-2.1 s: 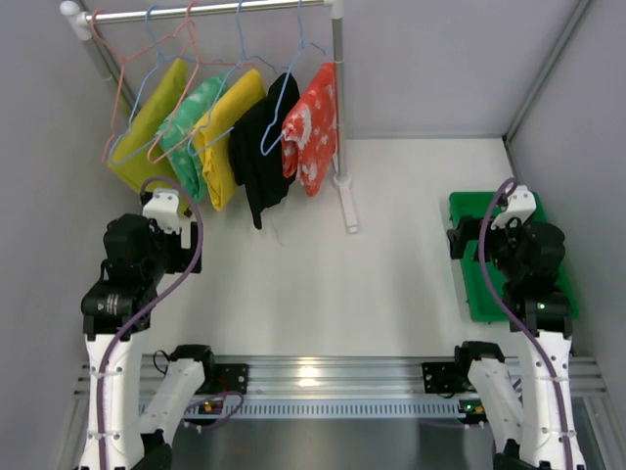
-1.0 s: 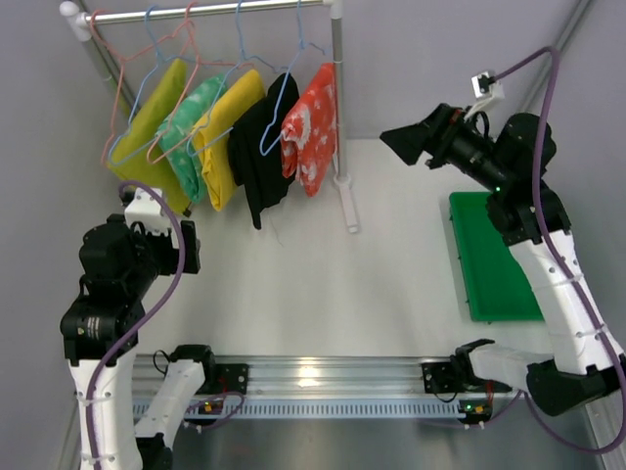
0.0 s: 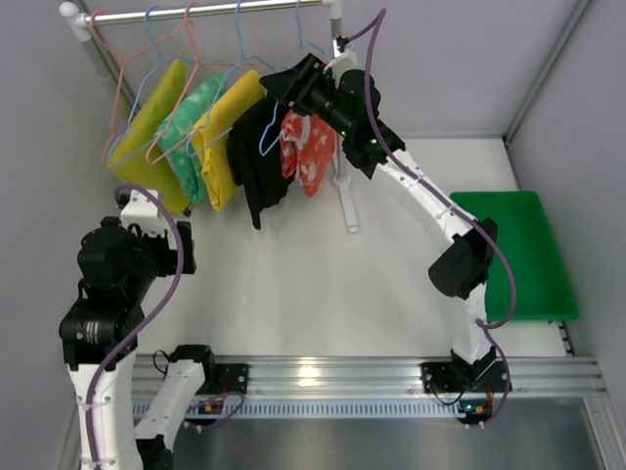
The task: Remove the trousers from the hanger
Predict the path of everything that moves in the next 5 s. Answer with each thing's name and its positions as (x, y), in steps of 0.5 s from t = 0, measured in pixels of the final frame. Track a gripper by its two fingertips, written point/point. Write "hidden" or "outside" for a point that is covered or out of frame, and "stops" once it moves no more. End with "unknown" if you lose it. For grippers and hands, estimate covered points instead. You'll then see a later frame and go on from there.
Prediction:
red and white trousers: (311, 131) (308, 128) (311, 106) (312, 98) (298, 124) (329, 153) (331, 188) (333, 194) (343, 198) (339, 204) (342, 221)
blue wire hanger: (294, 81) (290, 80) (294, 66) (298, 64) (302, 93) (326, 128) (346, 173) (349, 179) (354, 184) (356, 185) (360, 185)
robot's left gripper: (148, 239)/(192, 241) (148, 241)/(192, 244) (147, 243)/(192, 245) (150, 244)/(195, 247) (171, 225)/(213, 231) (199, 180)/(232, 194) (239, 146)/(255, 146) (313, 158)/(329, 155) (362, 163)/(373, 157) (373, 159)/(375, 154) (373, 163)/(375, 160)
robot's right gripper: (260, 82)/(271, 88) (261, 81)/(261, 81) (260, 71)/(260, 72) (267, 67)/(268, 67) (275, 97)/(276, 97) (304, 135)/(304, 135) (326, 179)/(327, 179) (331, 183)/(332, 183) (335, 187)/(336, 186) (337, 189)/(338, 189) (342, 192)/(362, 178)

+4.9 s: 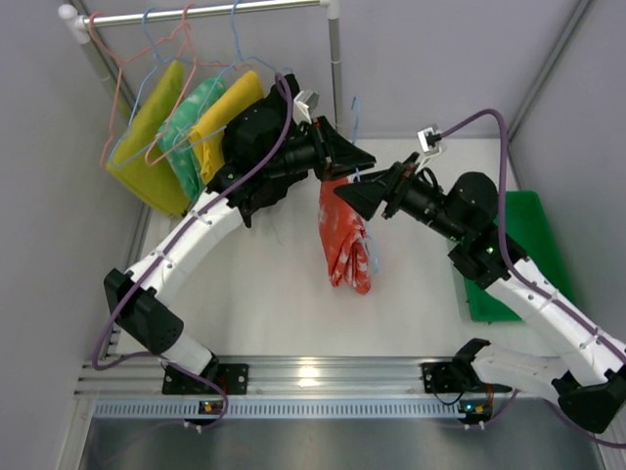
red and white trousers: (342, 223) (342, 213) (345, 191) (347, 185) (345, 181) (343, 180) (345, 180) (350, 179) (354, 186) (356, 187) (350, 186)
blue wire hanger: (361, 186) (358, 179) (360, 161) (361, 154) stops
robot's left gripper: (373, 162)/(374, 159) (373, 159)/(374, 156) (377, 128)/(378, 125) (380, 123)/(380, 120) (379, 117)/(379, 114) (379, 116)/(379, 113) (379, 116)/(379, 113) (379, 116)/(379, 114) (380, 120)/(380, 117) stops
robot's right gripper: (336, 188)/(354, 178) (404, 206)/(433, 187) (377, 244)/(408, 220) (353, 236)/(382, 213) (348, 223)/(379, 205) (341, 222)/(371, 202) (344, 217)/(375, 200) (350, 202)/(373, 190) (356, 198)/(378, 185) (363, 202)/(385, 188) (360, 210)/(382, 196)

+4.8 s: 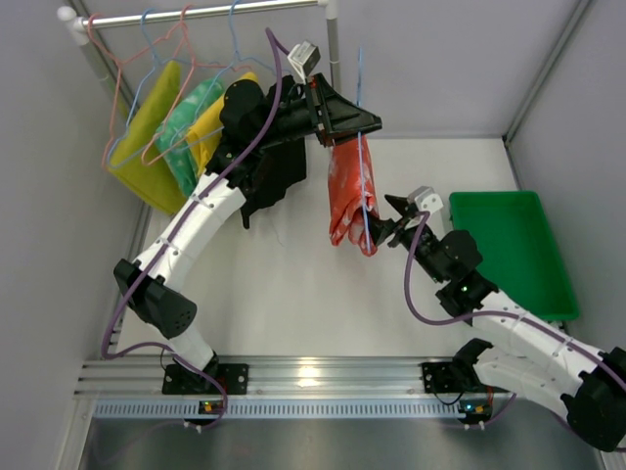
red and white trousers: (351, 187) (347, 183) (355, 186) (375, 187) (403, 175) (530, 167) (561, 216) (568, 264) (523, 251) (497, 248) (493, 251)
blue wire hanger: (362, 152) (360, 152) (367, 159) (363, 184) (351, 195) (333, 192) (331, 189) (332, 188) (332, 187) stops
robot's left gripper: (380, 121)/(380, 118) (380, 121)/(380, 118) (380, 128)/(380, 125) (374, 158)/(374, 157) (371, 180)/(372, 179) (370, 192)/(370, 192) (373, 190)/(373, 190) (373, 189)/(373, 188) stops
robot's right gripper: (363, 210)/(385, 195) (353, 203)/(378, 189) (370, 185)/(373, 183) (393, 178)/(396, 177) (436, 152)/(440, 151) (577, 144)/(581, 146) (594, 205)/(599, 208) (614, 238)/(619, 241) (548, 230)/(552, 231) (488, 206)/(524, 210) (451, 211)/(491, 197)

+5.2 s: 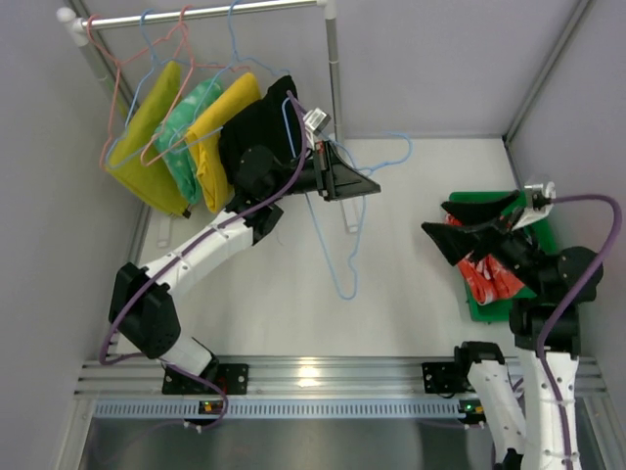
blue wire hanger: (339, 188) (346, 182) (352, 179) (361, 175) (365, 179) (374, 175) (385, 162) (385, 147) (392, 154) (416, 145) (421, 137)
robot's left gripper: (380, 187)/(380, 187) (390, 183)/(390, 183) (395, 179)/(395, 179) (393, 167)/(388, 166) (369, 161)/(368, 164) (357, 165)/(361, 176) (329, 170)/(340, 178) (359, 205)/(371, 218) (363, 202)/(383, 217) (371, 208)/(385, 218) (377, 218)/(377, 218)
robot's right gripper: (425, 220)/(442, 202) (374, 240)/(371, 225) (364, 225)/(362, 221) (368, 217)/(368, 217) (375, 216)/(375, 215) (374, 208)/(374, 207) (381, 188)/(381, 188) (371, 167)/(372, 167) (376, 171)/(376, 171) (390, 169)/(390, 169) (385, 173)/(396, 175)

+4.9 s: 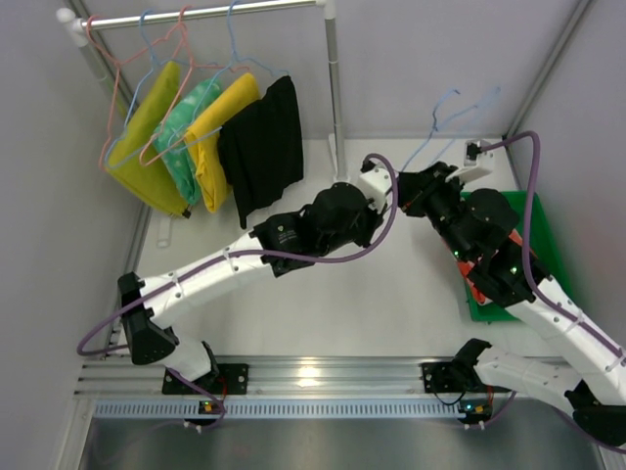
blue wire hanger: (431, 142) (355, 110) (263, 114) (289, 78) (301, 63) (306, 64) (309, 66) (310, 73) (313, 75) stops
robot's left gripper: (380, 220)/(380, 220) (331, 203)/(331, 203) (262, 208)/(262, 208) (287, 173)/(287, 173) (299, 143)/(299, 143) (309, 138)/(309, 138) (300, 139)/(313, 140) (273, 171)/(309, 176) (213, 179)/(248, 189) (206, 103)/(241, 111) (209, 107)/(236, 112)
robot's right gripper: (389, 173)/(393, 173) (396, 177)/(430, 174) (418, 183)/(461, 176) (417, 185)/(460, 177) (416, 187)/(457, 180) (415, 190)/(456, 184) (415, 190)/(455, 184) (417, 196)/(457, 189) (415, 201)/(456, 193) (413, 203)/(454, 194) (411, 207)/(451, 198)

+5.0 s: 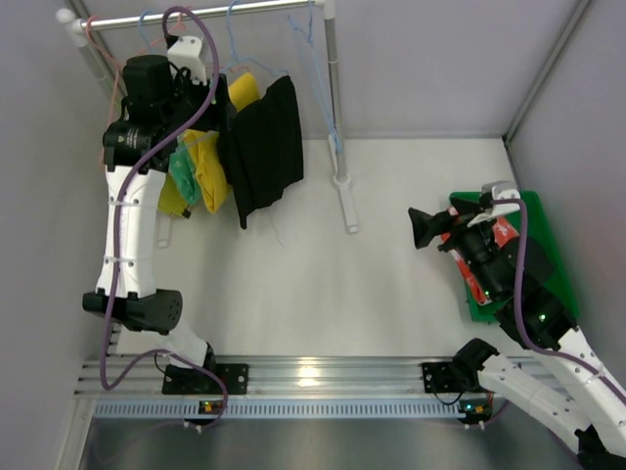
black trousers: (262, 148) (273, 142) (270, 143) (273, 145) (273, 147) (271, 147) (275, 139) (265, 155) (273, 123) (276, 124) (261, 165)
blue wire hanger: (230, 84) (243, 94) (245, 90) (247, 89) (247, 89) (243, 88) (248, 85) (242, 86) (242, 72) (242, 84) (223, 142)
robot's left gripper: (206, 106)/(235, 111) (251, 125)/(269, 125) (271, 110)/(281, 100) (271, 96)/(275, 87) (271, 97)/(278, 79) (254, 96)/(264, 86) (269, 105)/(269, 92) (263, 97)/(263, 94) (261, 72)/(261, 72) (269, 93)/(269, 93) (256, 155)/(256, 155)
robot's right gripper: (411, 207)/(451, 198) (410, 209)/(450, 198) (411, 211)/(451, 200) (411, 214)/(452, 203) (412, 214)/(452, 203) (411, 214)/(451, 203) (409, 215)/(448, 203) (408, 215)/(448, 203) (407, 217)/(446, 204) (408, 217)/(447, 204) (393, 227)/(428, 204)

